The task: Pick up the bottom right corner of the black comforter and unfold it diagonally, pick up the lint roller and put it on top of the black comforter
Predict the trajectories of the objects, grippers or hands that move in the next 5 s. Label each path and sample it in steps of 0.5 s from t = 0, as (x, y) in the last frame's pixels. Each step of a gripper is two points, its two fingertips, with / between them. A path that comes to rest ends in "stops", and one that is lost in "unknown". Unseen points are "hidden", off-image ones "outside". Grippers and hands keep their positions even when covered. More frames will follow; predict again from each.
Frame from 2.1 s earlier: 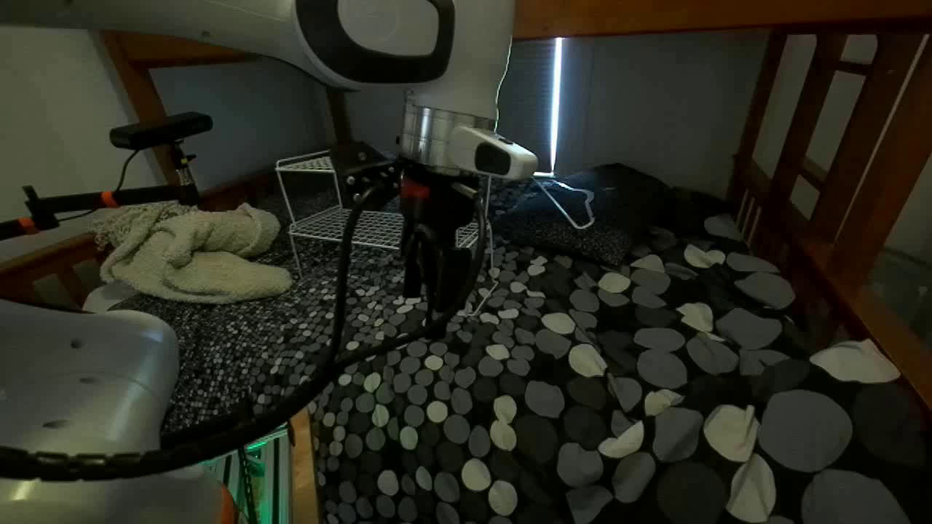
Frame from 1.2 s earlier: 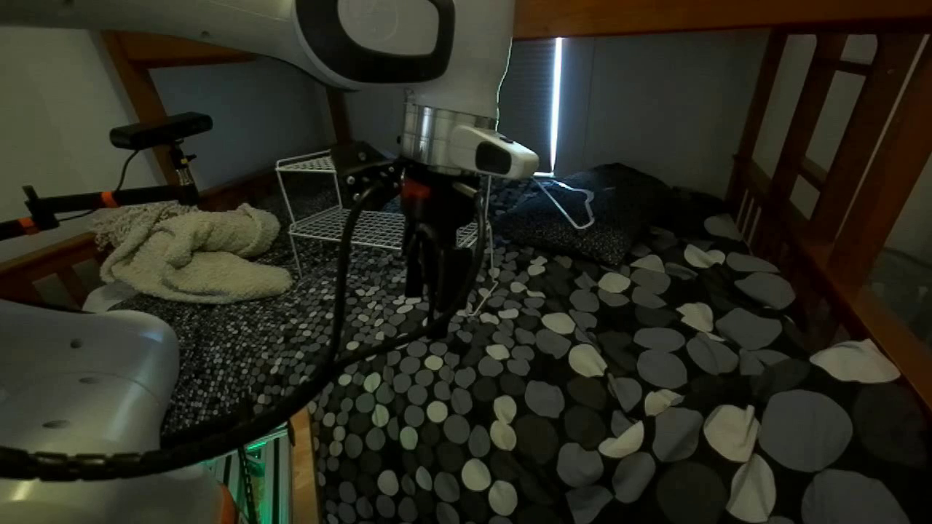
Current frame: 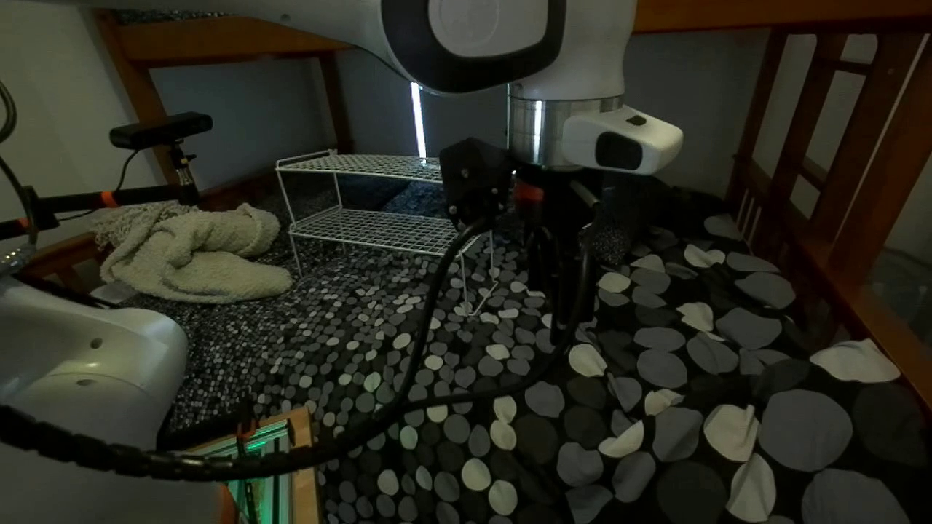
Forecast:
gripper: (563, 343)/(539, 294) (556, 344)/(526, 301) (630, 345)/(589, 304) (747, 391)/(685, 339) (769, 405)/(704, 351) (815, 444)/(742, 381) (887, 496)/(799, 425) (896, 494)/(807, 422) outside/(831, 467) outside/(852, 503) outside/(850, 508)

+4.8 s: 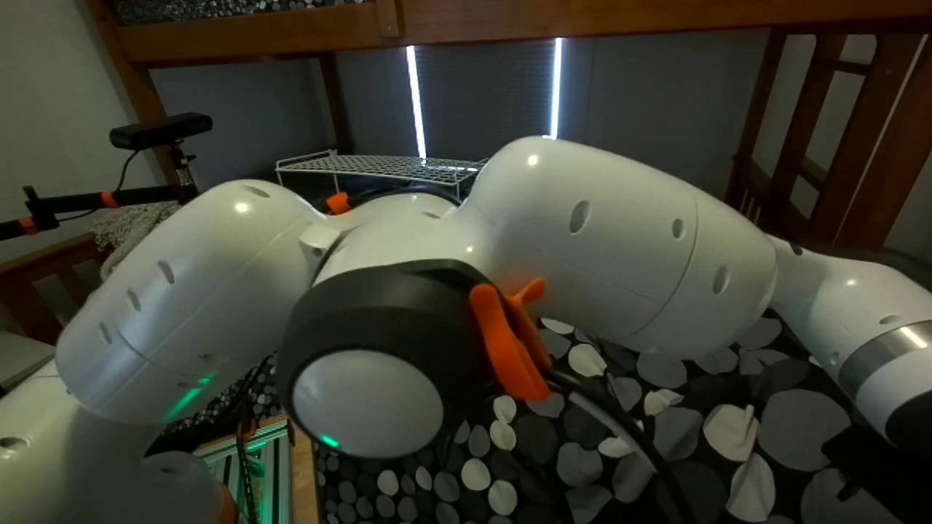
black polka-dot comforter: (546, 367) (546, 367) (546, 367) (546, 367) (546, 367) (546, 367) (546, 367) (545, 365) (537, 362) (524, 358) (523, 358)
gripper: outside/(850, 506) outside/(857, 512) outside/(847, 500) outside/(845, 504) outside/(856, 521) outside/(861, 521) (835, 480)/(832, 476) (793, 426)/(790, 423) (725, 375)/(722, 374) (650, 347)/(648, 346) (654, 348)/(651, 347)

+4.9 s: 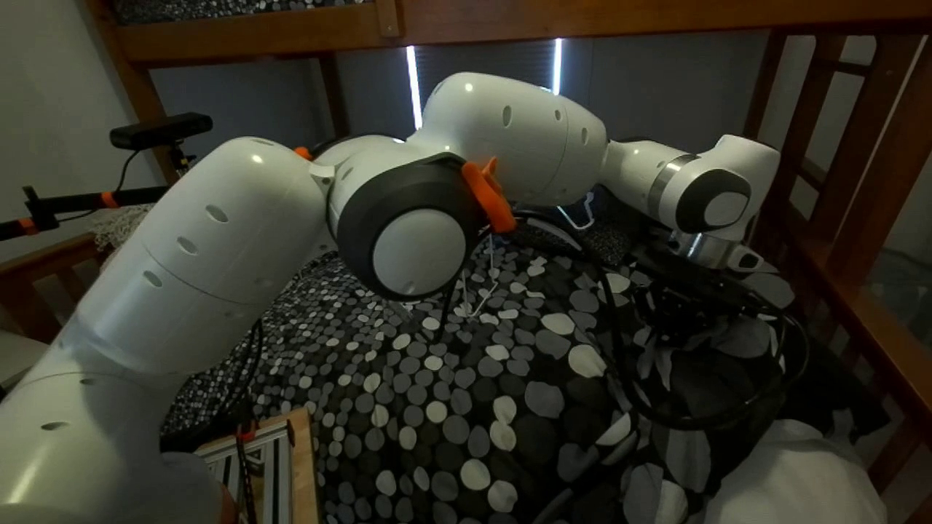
black polka-dot comforter: (524, 358) (513, 354) (501, 351) (490, 347) (483, 344) stops
gripper: (654, 349)/(651, 347) (626, 338)/(623, 336) (556, 310)/(554, 310) (523, 295)/(521, 295) (510, 291)/(509, 291) (512, 287)/(509, 287) (520, 270)/(506, 273) (557, 239)/(534, 247) (626, 237)/(592, 246) (708, 264)/(664, 276) (704, 261)/(660, 274)

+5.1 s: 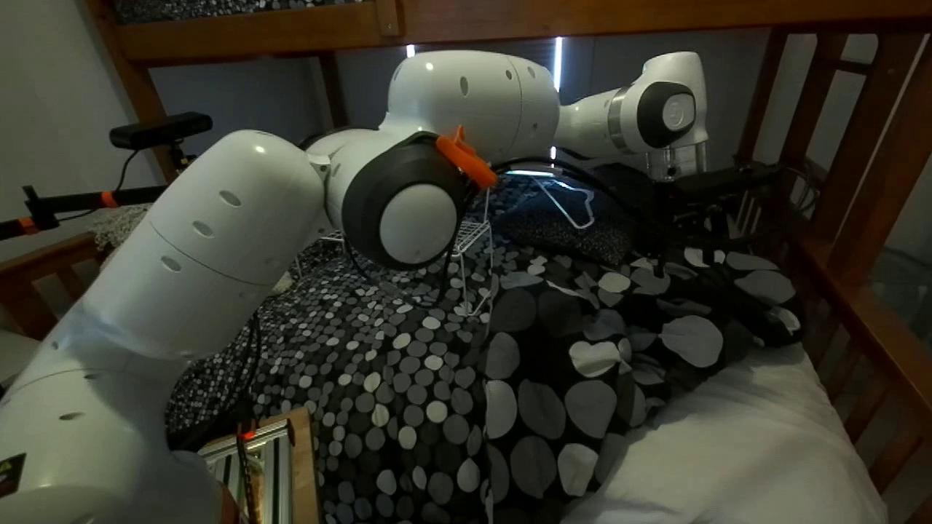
gripper: (708, 266)/(663, 278) (750, 316)/(695, 319) (738, 379)/(685, 372) (724, 418)/(673, 408) (716, 424)/(665, 409) (694, 405)/(647, 389) (681, 387)/(637, 370) (714, 395)/(663, 379) (724, 424)/(671, 404) (707, 422)/(657, 403) (691, 421)/(650, 403)

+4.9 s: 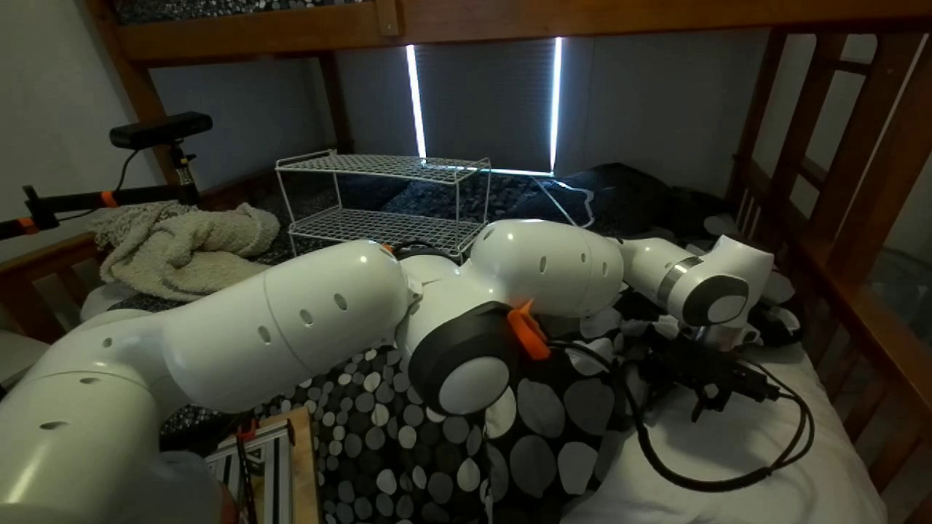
lint roller: (663, 396) (673, 395) (678, 395) (679, 396) (690, 396) (716, 390) (735, 383) (748, 374) (751, 377) (740, 397) (728, 418)
gripper: (694, 421)/(649, 402) (684, 417)/(666, 409) (693, 419)/(667, 408) (698, 416)/(667, 404) (691, 413)/(676, 407) (732, 401)/(715, 396) (742, 399)/(725, 393) (764, 382)/(745, 377) (772, 382)/(753, 376) (757, 413)/(716, 397) (764, 410)/(706, 391)

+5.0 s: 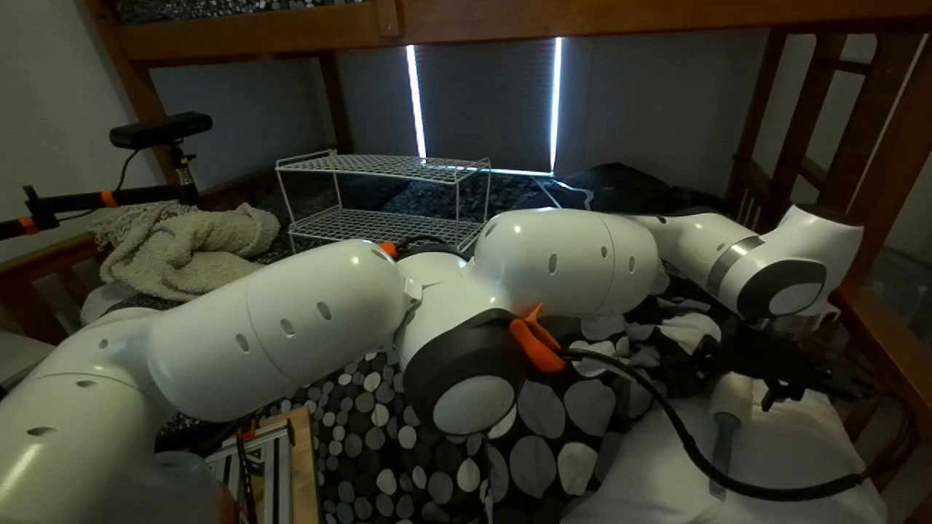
lint roller: (728, 418) (729, 418) (731, 418) (724, 415) (722, 415) (726, 412) (740, 390) (722, 337) (666, 322) (610, 313) (594, 346)
gripper: (764, 410)/(706, 391) (769, 412)/(714, 400) (759, 410)/(723, 403) (766, 412)/(710, 400) (747, 417)/(697, 405) (748, 412)/(710, 403) (761, 389)/(721, 382) (747, 340)/(708, 337) (666, 309)/(635, 306) (622, 306)/(594, 301) (621, 301)/(583, 293)

